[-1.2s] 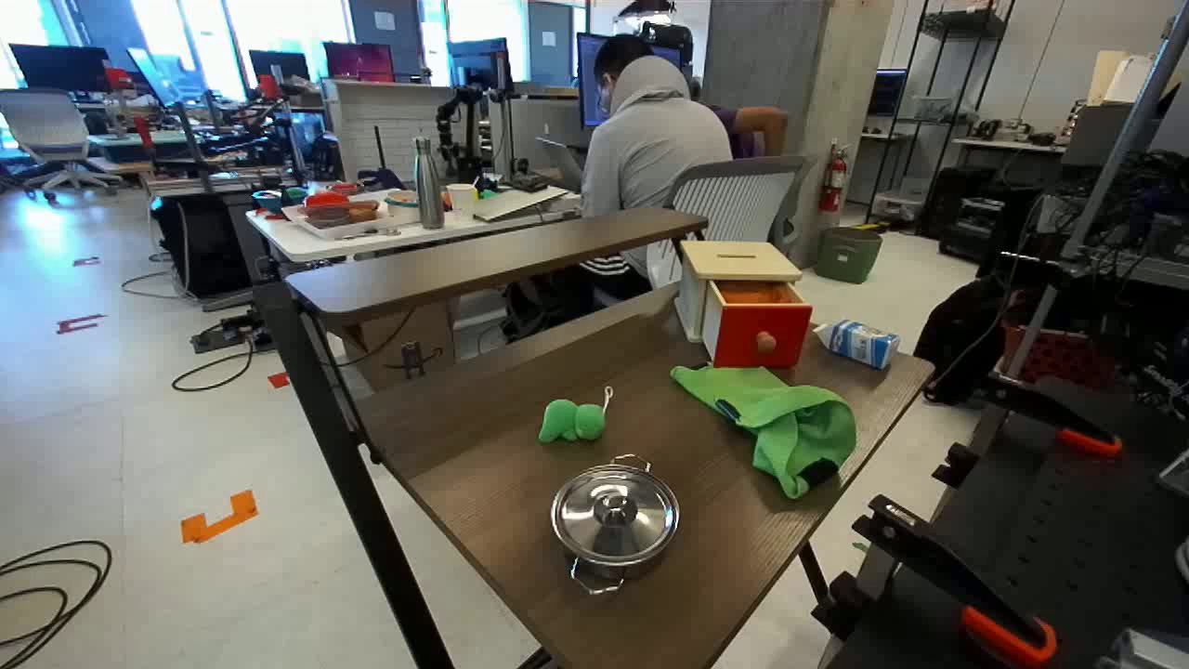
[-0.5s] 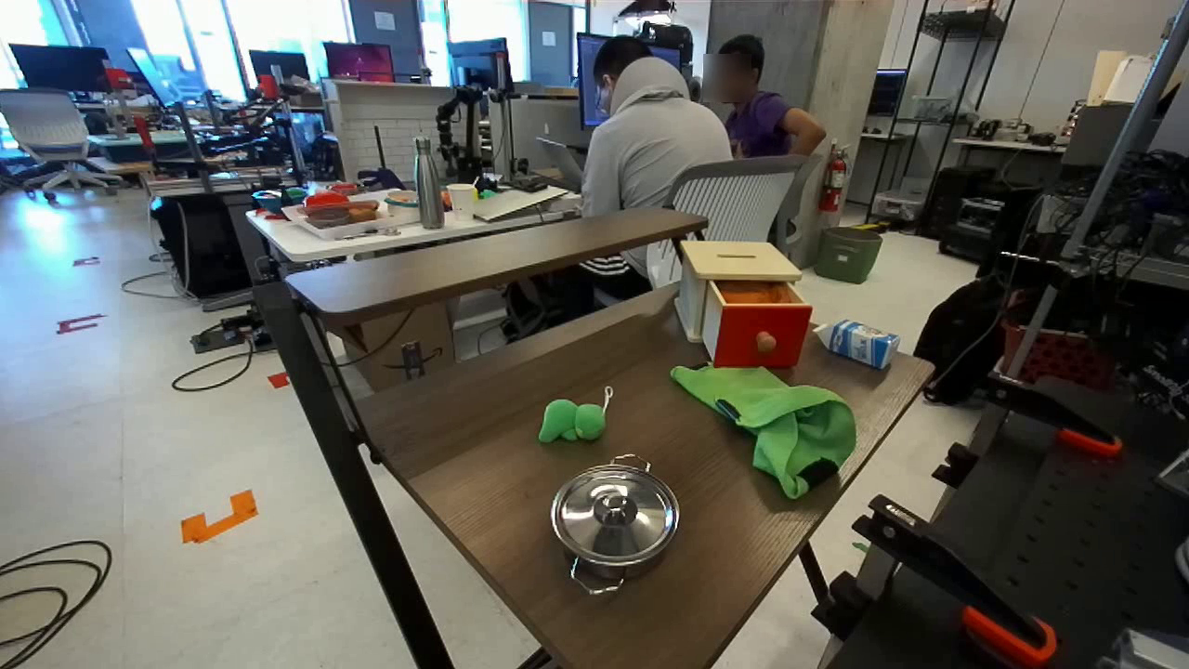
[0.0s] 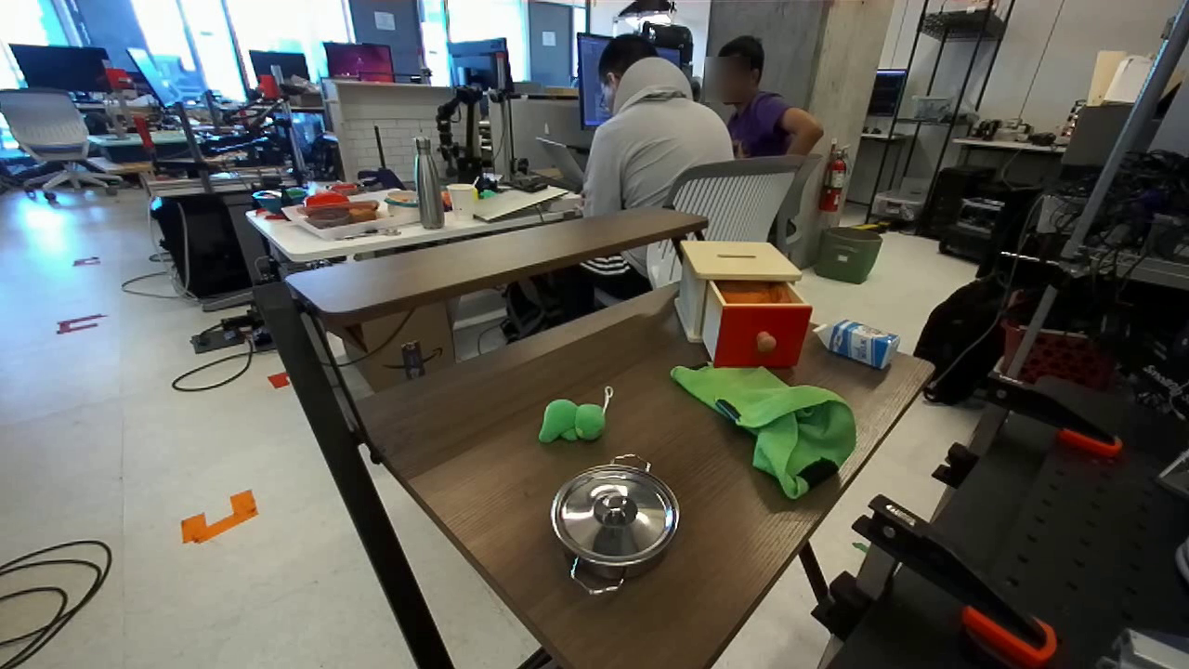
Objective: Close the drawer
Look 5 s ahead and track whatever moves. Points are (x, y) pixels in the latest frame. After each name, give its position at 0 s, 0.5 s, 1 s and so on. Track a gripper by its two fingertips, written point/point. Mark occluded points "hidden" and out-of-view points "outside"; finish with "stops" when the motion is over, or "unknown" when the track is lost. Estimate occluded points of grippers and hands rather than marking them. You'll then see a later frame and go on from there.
red wooden drawer: (754, 322) (754, 322) (754, 322) (754, 322) (754, 322) (754, 322) (748, 310) (741, 299) stops
gripper: outside (1018, 134)/(929, 113) (943, 244)/(848, 240) (889, 304)/(804, 305) (843, 326)/(769, 328) (804, 337)/(737, 339) (793, 322)/(728, 322) (803, 314)/(739, 313) (805, 314)/(742, 313) (813, 305)/(746, 304) (830, 307)/(760, 310)

